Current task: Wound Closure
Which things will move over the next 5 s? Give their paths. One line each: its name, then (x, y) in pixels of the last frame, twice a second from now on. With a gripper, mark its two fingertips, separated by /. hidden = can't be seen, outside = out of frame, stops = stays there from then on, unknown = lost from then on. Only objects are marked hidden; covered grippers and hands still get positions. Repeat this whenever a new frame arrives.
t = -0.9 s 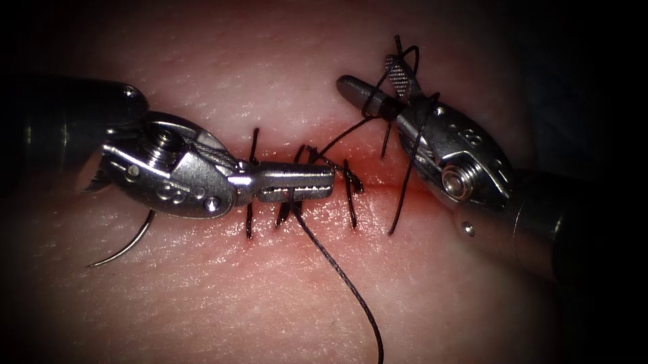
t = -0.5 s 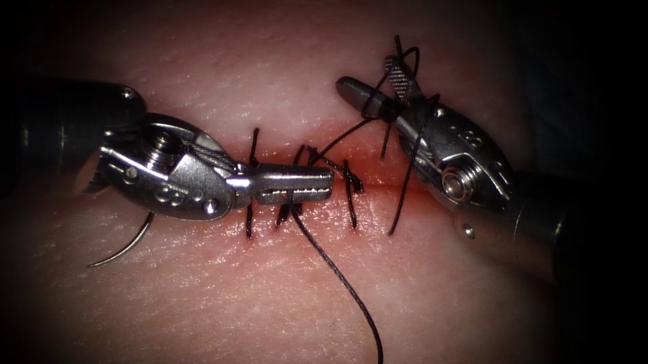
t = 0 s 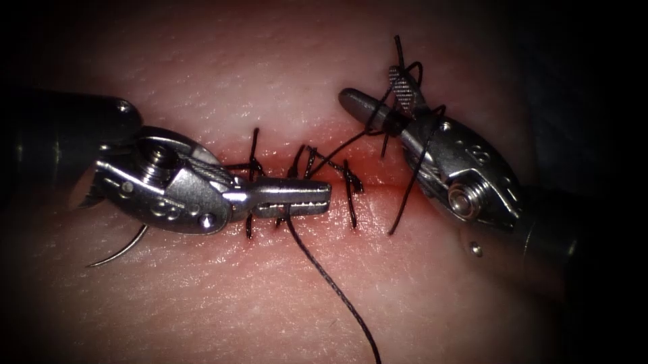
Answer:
black suture thread: (331, 198) (326, 200) (325, 198) (327, 194) (328, 192) (327, 192) (329, 189) (329, 187) (315, 190) (300, 194) (284, 196)
left gripper: (330, 190)/(328, 208) (335, 210)/(333, 229) (338, 215)/(336, 234) (340, 210)/(338, 229) (342, 208)/(338, 227) (342, 208)/(338, 227) (337, 201)/(334, 220) (323, 161)/(321, 179) (329, 113)/(328, 131) (335, 66)/(334, 82) (340, 27)/(339, 43)
right gripper: (342, 94)/(395, 69) (365, 98)/(418, 75) (372, 90)/(425, 67) (368, 73)/(421, 52) (364, 68)/(416, 48) (373, 66)/(397, 56) (382, 66)/(390, 62) (383, 72)/(391, 68) (379, 86)/(387, 82) (375, 99)/(384, 95) (371, 119)/(380, 114)

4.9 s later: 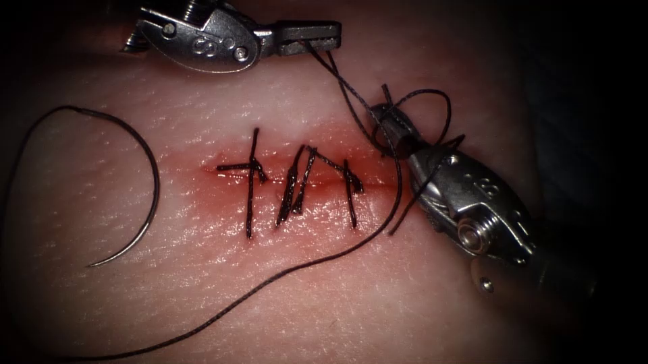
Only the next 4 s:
black suture thread: (289, 197) (265, 193) (256, 180) (270, 153) (283, 127) (292, 112) (292, 107) (288, 102) (285, 98)
right gripper: (372, 110)/(381, 105) (367, 153)/(376, 147) (366, 185)/(374, 179) (369, 202)/(377, 195) (372, 218)/(380, 210) (371, 251)/(377, 242) (366, 278)/(372, 269) (362, 294)/(367, 284) (358, 310)/(362, 298)

